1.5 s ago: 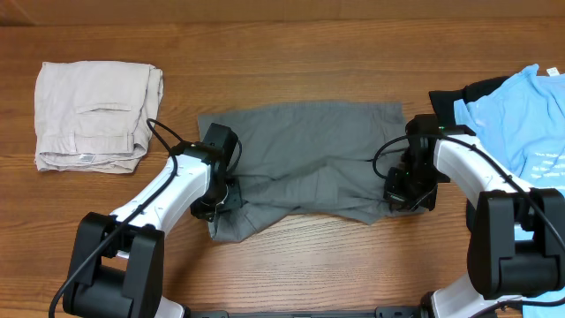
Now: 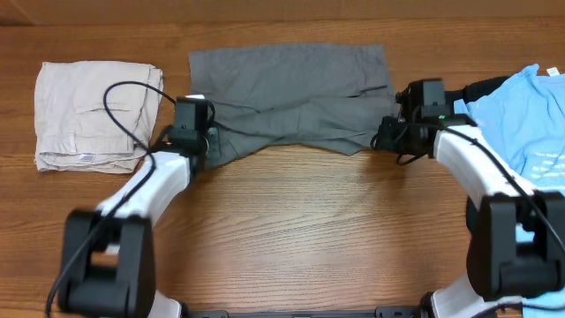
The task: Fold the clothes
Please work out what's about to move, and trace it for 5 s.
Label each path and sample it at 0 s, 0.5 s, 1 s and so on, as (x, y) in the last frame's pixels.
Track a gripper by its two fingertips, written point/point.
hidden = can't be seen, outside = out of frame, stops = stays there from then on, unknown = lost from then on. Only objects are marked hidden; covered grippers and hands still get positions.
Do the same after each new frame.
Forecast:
grey shorts: (291, 100) (288, 122) (284, 143) (282, 152) (297, 120) (295, 123) (294, 134) (294, 137) stops
robot's left gripper: (198, 137)/(198, 137) (176, 164)/(178, 164) (189, 195)/(189, 195) (200, 203)/(200, 203) (206, 138)/(207, 138) (203, 155)/(203, 155) (193, 178)/(197, 177) (193, 206)/(208, 203) (214, 152)/(214, 152) (217, 142)/(222, 141) (217, 171)/(217, 171)
robot's right gripper: (381, 139)/(382, 139) (400, 169)/(400, 169) (396, 208)/(397, 208) (395, 195)/(395, 195) (392, 178)/(392, 178) (394, 189)/(394, 189) (398, 214)/(398, 214) (385, 203)/(420, 217) (398, 175)/(398, 175) (388, 174)/(388, 174) (386, 193)/(386, 193)

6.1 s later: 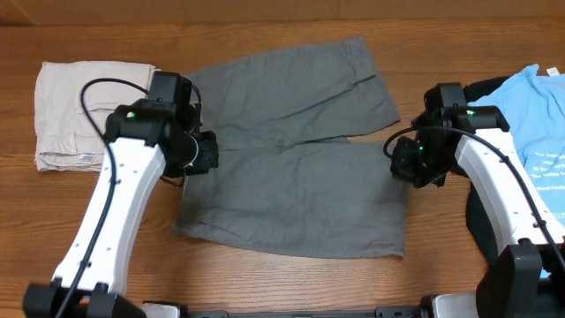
grey shorts: (291, 154) (291, 154) (291, 154) (291, 154) (291, 154) (294, 154) (303, 157) (311, 158) stops
robot's left gripper: (208, 165)/(208, 165) (215, 185)/(215, 185) (217, 214)/(217, 214) (217, 222)/(217, 222) (213, 147)/(213, 147) (204, 140)/(205, 140) (200, 139)/(200, 139) (204, 126)/(204, 126) (218, 153)/(218, 153) (223, 149)/(223, 149) (216, 142)/(216, 142)
robot's right gripper: (393, 177)/(394, 178) (389, 166)/(389, 166) (391, 152)/(391, 152) (394, 156)/(394, 156) (393, 98)/(397, 99) (377, 119)/(378, 119) (397, 127)/(397, 127) (398, 117)/(410, 122) (395, 95)/(433, 111) stops

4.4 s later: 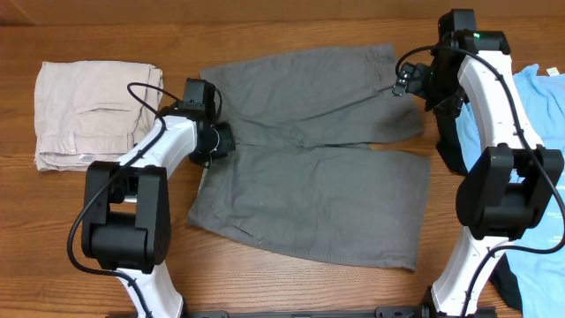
grey shorts: (311, 158) (310, 156) (308, 154) (305, 151) (298, 145) (295, 142) (295, 142) (295, 142) (295, 142) (296, 138) (298, 135)
robot's left gripper: (224, 151)/(224, 151) (216, 142)/(216, 142) (232, 98)/(232, 98) (251, 129)/(251, 129) (241, 110)/(241, 110) (232, 93)/(232, 93) (207, 127)/(207, 127) (198, 169)/(198, 169) (194, 172)/(194, 172) (180, 171)/(180, 171) (162, 186)/(167, 184)
robot's right gripper: (395, 95)/(433, 111) (395, 95)/(433, 111) (395, 95)/(433, 111) (395, 95)/(433, 111) (395, 95)/(433, 111) (395, 95)/(433, 111) (397, 138)/(398, 139) (384, 171)/(384, 171) (389, 166)/(390, 166) (401, 154)/(401, 154) (408, 152)/(408, 152)

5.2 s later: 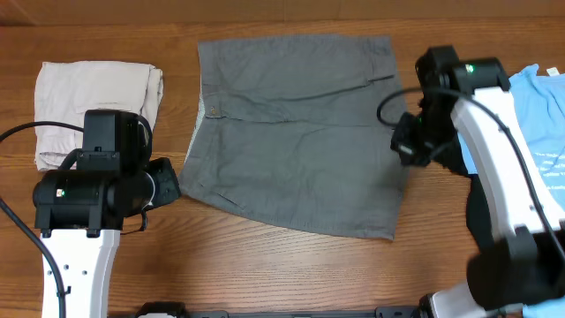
robot's left gripper: (161, 188)/(168, 186) (166, 182)/(173, 180) (176, 192)/(180, 191) (175, 192)/(181, 189) (177, 195)/(190, 189) (182, 203)/(202, 187) (188, 201)/(204, 183) (190, 201)/(206, 184) (201, 198)/(201, 198) (202, 223)/(202, 223) (190, 205)/(190, 204)
robot's right gripper: (403, 167)/(404, 168) (386, 220)/(400, 230) (376, 222)/(397, 245) (373, 227)/(387, 245) (381, 235)/(382, 235) (381, 235)/(381, 235) (382, 234)/(382, 234) (382, 233)/(382, 233) (386, 234)/(386, 235) (399, 229)/(399, 229) (412, 182)/(412, 182)

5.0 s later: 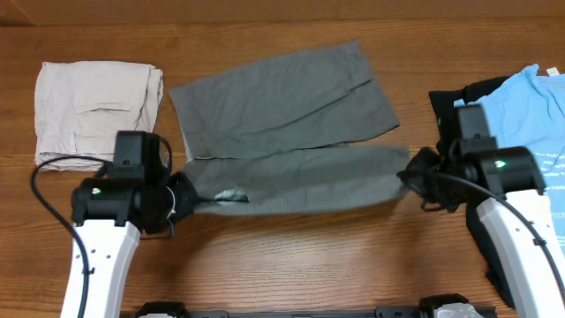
grey shorts: (288, 135) (286, 119) (288, 109) (286, 108) (285, 108) (285, 110) (285, 110) (285, 110) (287, 113) (291, 117) (293, 119)
robot's left gripper: (190, 205)/(190, 204) (182, 154)/(182, 153) (178, 122)/(178, 122) (174, 105)/(174, 105) (175, 95)/(177, 93) (151, 96)/(187, 79) (190, 125)/(193, 123) (202, 138)/(205, 137) (202, 140)/(205, 138) (202, 148)/(204, 147) (222, 124)/(222, 124)
robot's right gripper: (412, 182)/(412, 182) (406, 99)/(406, 99) (391, 57)/(391, 57) (372, 47)/(372, 47) (360, 47)/(360, 47) (347, 45)/(380, 56) (380, 81)/(380, 81) (379, 129)/(379, 129) (384, 146)/(384, 146) (402, 168)/(402, 168) (397, 104)/(397, 104)

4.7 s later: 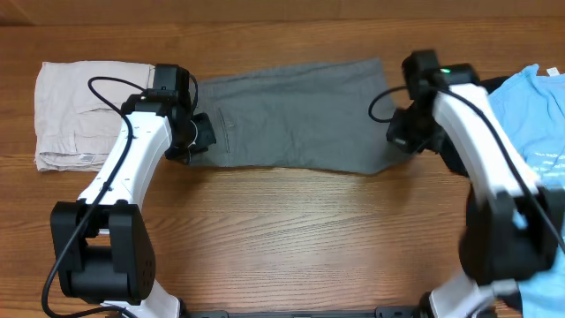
robot's left gripper: (204, 145)/(205, 145) (243, 106)/(243, 106) (268, 99)/(268, 99) (272, 81)/(272, 81) (262, 73)/(262, 73) (263, 56)/(263, 56) (274, 95)/(274, 95) (266, 72)/(267, 72) (242, 64)/(247, 63) (174, 123)/(198, 114) (179, 135)/(207, 124)
robot's right gripper: (405, 143)/(405, 143) (379, 90)/(379, 90) (361, 80)/(361, 80) (356, 74)/(356, 74) (359, 65)/(368, 66) (353, 71)/(355, 71) (347, 70)/(350, 70) (346, 73)/(351, 73) (353, 68)/(378, 72) (359, 113)/(396, 119) (359, 117)/(395, 123)

